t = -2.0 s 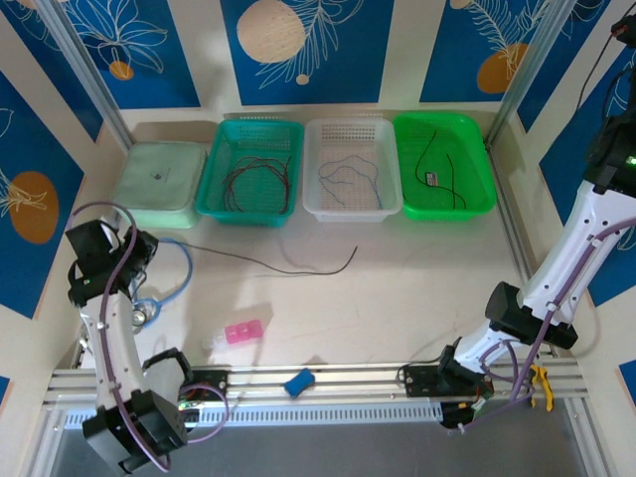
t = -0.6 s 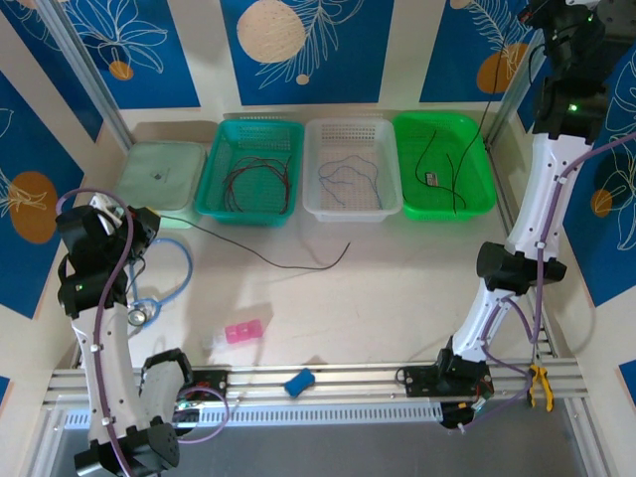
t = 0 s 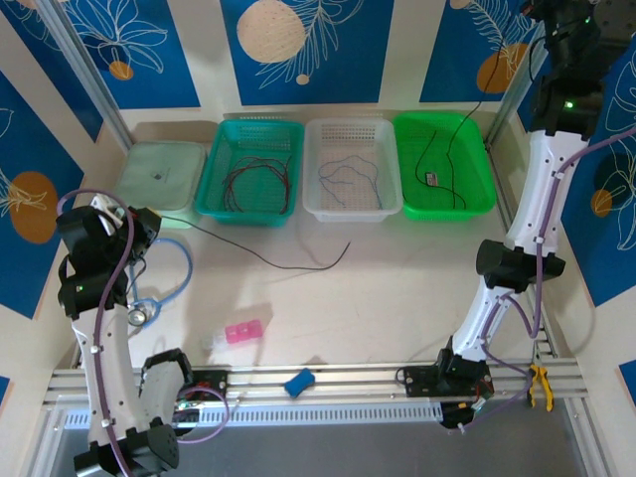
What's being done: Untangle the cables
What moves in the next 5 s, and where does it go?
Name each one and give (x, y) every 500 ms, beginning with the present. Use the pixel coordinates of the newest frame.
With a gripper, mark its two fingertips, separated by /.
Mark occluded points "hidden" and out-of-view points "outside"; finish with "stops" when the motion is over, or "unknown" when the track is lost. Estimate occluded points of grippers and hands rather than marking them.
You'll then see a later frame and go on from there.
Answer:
short black cable: (471, 117) (449, 138) (437, 164) (429, 174) (423, 180) stops
long black cable: (254, 248) (255, 250) (256, 253) (257, 254) (257, 256) (257, 254) (255, 240) (244, 210) (294, 196) (362, 177) (404, 167)
robot's left gripper: (156, 215)/(156, 214) (157, 217)/(158, 217) (161, 218)/(161, 218) (162, 221)/(163, 221) (164, 224)/(164, 224) (164, 224)/(164, 224) (168, 212)/(168, 212) (171, 170)/(172, 169) (248, 138)/(248, 138) (341, 101)/(342, 101) (402, 98)/(402, 98)
robot's right gripper: outside (488, 45)/(488, 45) (472, 91)/(472, 91) (459, 127)/(459, 127) (446, 153)/(446, 153) (432, 160)/(445, 168) (434, 143)/(451, 154) (393, 187)/(410, 196) (401, 194)/(417, 200) (408, 201)/(427, 197) (390, 197)/(419, 183)

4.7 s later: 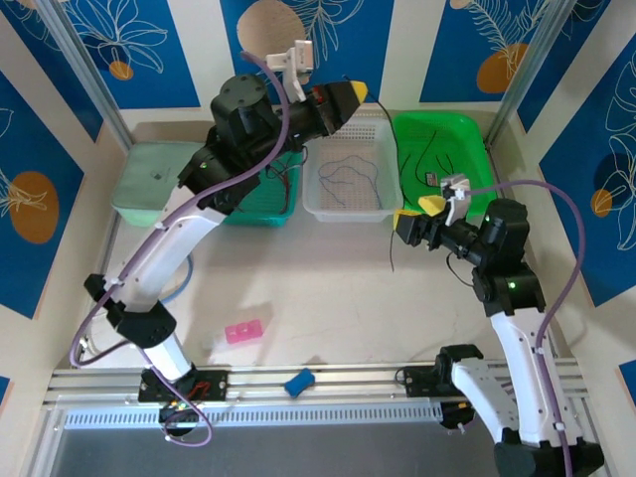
long black cable: (390, 168) (413, 167) (427, 158) (435, 146) (446, 131) (446, 145) (442, 152) (436, 148) (430, 143) stops
robot's left gripper: (364, 89)/(364, 89) (405, 102)/(405, 102) (396, 82)/(396, 81) (402, 111)/(403, 111) (403, 110)/(404, 110) (422, 135)/(423, 135) (414, 147)/(420, 144) (392, 172)/(422, 162) (370, 160)/(403, 152) (345, 168)/(379, 160) (342, 182)/(376, 178)
robot's right gripper: (397, 210)/(420, 200) (410, 174)/(440, 165) (429, 165)/(448, 160) (445, 131)/(446, 130) (477, 88)/(478, 89) (462, 118)/(463, 118) (443, 156)/(454, 160) (443, 151)/(453, 156) (434, 179)/(444, 184) (449, 152)/(459, 160) (446, 155)/(455, 159)

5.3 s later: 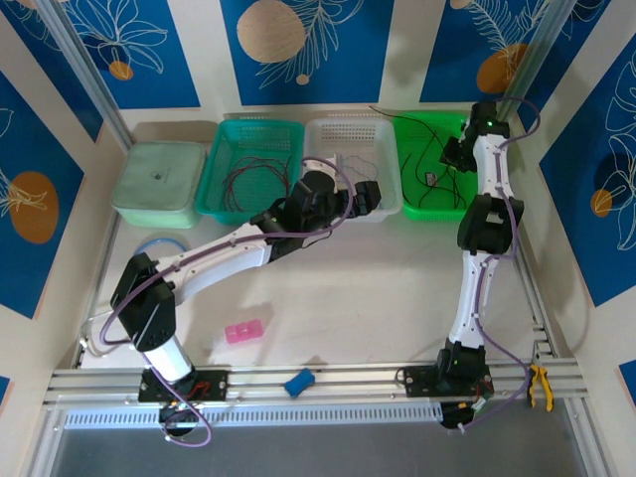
short black cable: (422, 182) (422, 182) (422, 182) (426, 186) (430, 190) (433, 192) (433, 193) (430, 191) stops
long black cable: (430, 143) (430, 143) (430, 142) (441, 144) (452, 145) (456, 151) (456, 154) (449, 153) (444, 152) stops
robot's left gripper: (340, 190)/(373, 186) (337, 197)/(369, 194) (336, 197)/(368, 193) (335, 194)/(367, 190) (330, 191)/(363, 187) (333, 195)/(366, 192) (333, 195)/(366, 192) (331, 193)/(364, 191) (322, 198)/(356, 196) (263, 203)/(297, 199) (186, 224)/(227, 228)
robot's right gripper: (445, 163)/(453, 166) (439, 174)/(446, 176) (438, 178)/(442, 180) (448, 178)/(448, 178) (477, 163)/(478, 163) (499, 163)/(499, 163) (472, 156)/(473, 156) (451, 155)/(451, 155) (440, 174)/(453, 182) (449, 158)/(478, 174) (414, 223)/(446, 229)

